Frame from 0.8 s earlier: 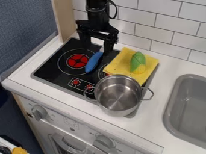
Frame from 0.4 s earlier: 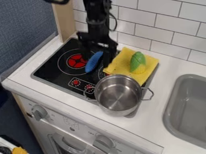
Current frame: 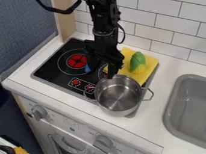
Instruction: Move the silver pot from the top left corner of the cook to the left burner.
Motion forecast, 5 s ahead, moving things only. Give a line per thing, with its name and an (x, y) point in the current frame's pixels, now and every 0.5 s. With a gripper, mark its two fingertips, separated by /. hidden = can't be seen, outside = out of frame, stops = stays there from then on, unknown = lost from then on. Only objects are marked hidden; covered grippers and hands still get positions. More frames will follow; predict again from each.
silver pot: (118, 95) (119, 95) (122, 94) (126, 91) (128, 82) (107, 48) (94, 47) (80, 47) (73, 48) (73, 51) (73, 52)
blue-handled fork: (97, 58) (97, 58) (97, 58) (97, 58) (97, 58) (96, 58) (94, 57) (92, 56) (92, 56) (99, 57) (100, 57)
black robot gripper: (92, 70)/(110, 78) (96, 78)/(113, 88) (100, 84)/(109, 89) (104, 84)/(108, 86) (109, 71)/(113, 74) (87, 42)/(90, 44) (74, 43)/(78, 45) (62, 43)/(65, 45) (55, 44)/(59, 46) (54, 46)/(60, 48) (52, 44)/(66, 48)

